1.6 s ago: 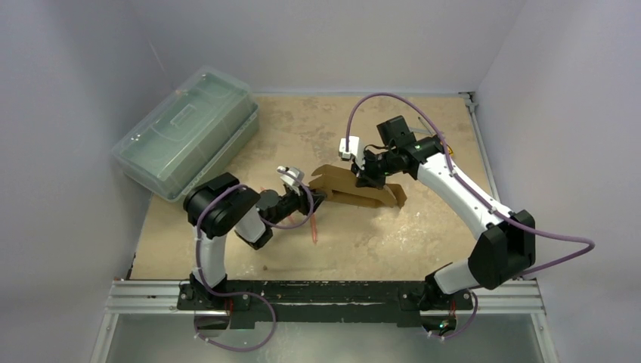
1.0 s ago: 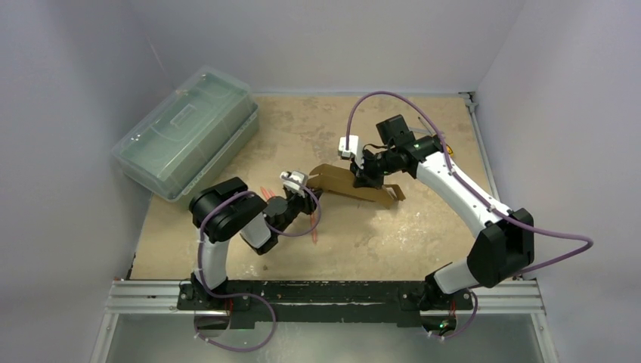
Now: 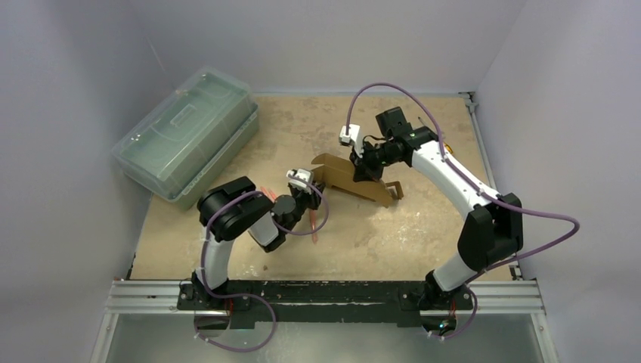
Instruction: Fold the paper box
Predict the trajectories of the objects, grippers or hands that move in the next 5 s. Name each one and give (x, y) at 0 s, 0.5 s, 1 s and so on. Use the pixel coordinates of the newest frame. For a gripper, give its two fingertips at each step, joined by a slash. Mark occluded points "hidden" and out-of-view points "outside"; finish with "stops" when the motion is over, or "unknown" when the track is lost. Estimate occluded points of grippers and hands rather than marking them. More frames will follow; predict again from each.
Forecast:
robot's left gripper: (317, 180)/(325, 183) (323, 174)/(327, 176) (324, 174)/(325, 174) (323, 171)/(324, 171) (327, 185)/(328, 185) (325, 195)/(326, 195) (325, 196)/(326, 196) (324, 197)/(327, 197) (321, 200)/(326, 201) stops
robot's right gripper: (354, 179)/(354, 179) (353, 176)/(353, 176) (353, 175)/(353, 175) (351, 174)/(354, 162) (357, 167)/(363, 147) (354, 173)/(361, 156) (361, 165)/(367, 154) (362, 163)/(362, 163) stops

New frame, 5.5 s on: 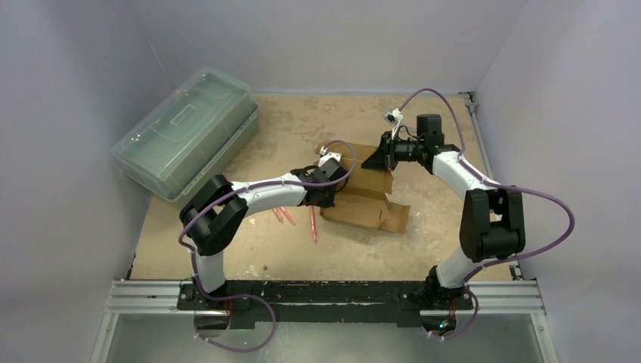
brown cardboard box: (361, 187) (360, 187) (363, 191) (360, 191) (359, 194) (357, 193) (353, 189) (349, 186) (346, 183) stops
robot's left gripper: (324, 201)/(325, 201) (320, 199)/(326, 201) (317, 195)/(328, 197) (300, 185)/(318, 185) (305, 173)/(327, 177) (313, 177)/(325, 183) (324, 177)/(325, 178) (317, 177)/(318, 178) stops
robot's right gripper: (362, 165)/(362, 165) (362, 167)/(362, 166) (362, 170)/(363, 169) (362, 169)/(366, 162) (365, 167)/(366, 164) (364, 163)/(364, 163) (365, 163)/(365, 159) (386, 150)/(402, 128) (388, 170)/(403, 159) (386, 182)/(396, 176) (389, 185)/(390, 184)

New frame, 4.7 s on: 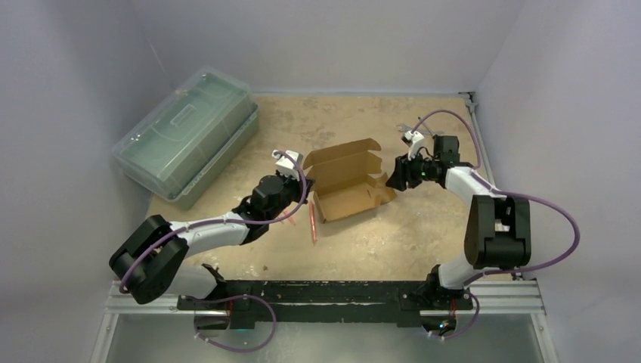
brown cardboard box: (346, 180) (345, 178) (345, 174) (344, 174) (347, 170) (354, 166) (354, 169) stops
robot's left gripper: (313, 179)/(314, 179) (313, 178)/(314, 178) (313, 175)/(314, 175) (312, 175)/(313, 175) (316, 171)/(317, 171) (327, 166)/(328, 167) (327, 172)/(328, 172) (323, 174)/(324, 175) stops
robot's right gripper: (386, 183)/(395, 178) (389, 182)/(389, 182) (383, 175)/(383, 175) (382, 177)/(383, 177) (373, 175)/(374, 175) (380, 161)/(381, 161) (376, 168)/(377, 166) (374, 173)/(378, 169) (371, 177)/(377, 170) (384, 167)/(393, 162) (378, 176)/(387, 176)

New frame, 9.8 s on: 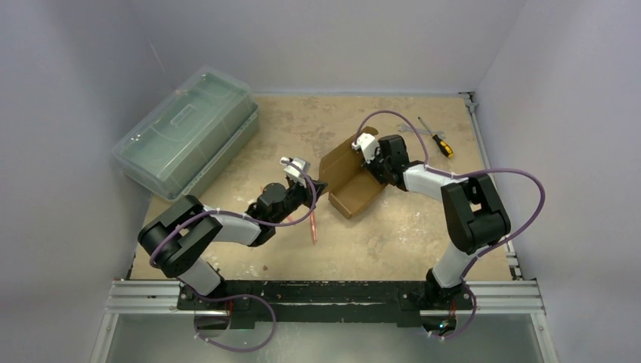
robot's left gripper: (326, 182)/(326, 183) (325, 182)/(326, 183) (323, 182)/(324, 183) (325, 180)/(326, 180) (328, 176)/(333, 180) (315, 170)/(329, 177) (289, 168)/(308, 174) (262, 178)/(289, 180) (258, 189)/(285, 189) (263, 194)/(289, 194) (269, 196)/(294, 196)
robot's right gripper: (375, 173)/(377, 171) (371, 180)/(381, 169) (383, 180)/(395, 165) (386, 170)/(398, 150) (391, 166)/(404, 147) (391, 166)/(404, 147) (391, 170)/(403, 151) (391, 168)/(403, 148) (390, 169)/(404, 147) (387, 177)/(402, 154) (386, 179)/(400, 155)

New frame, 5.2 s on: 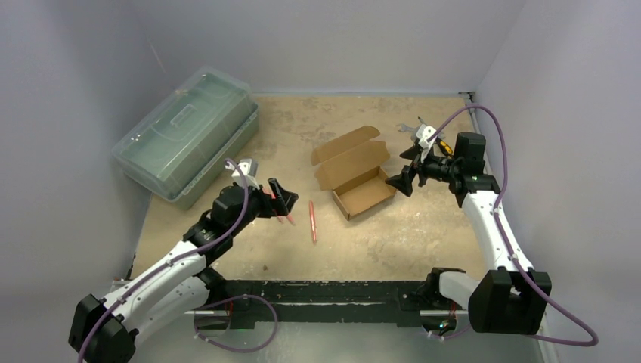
orange pen: (281, 208) (281, 208) (281, 208) (281, 208) (281, 208) (281, 208) (283, 207) (288, 200) (308, 190) (342, 182) (362, 183)
robot's left gripper: (271, 195)/(296, 195) (270, 199)/(295, 195) (264, 199)/(289, 190) (278, 195)/(290, 190) (276, 202)/(284, 198) (277, 204)/(283, 201) (281, 204)/(284, 202) (281, 193)/(282, 192) (309, 190)/(310, 191) (344, 182)/(345, 183) (363, 184)/(364, 185)

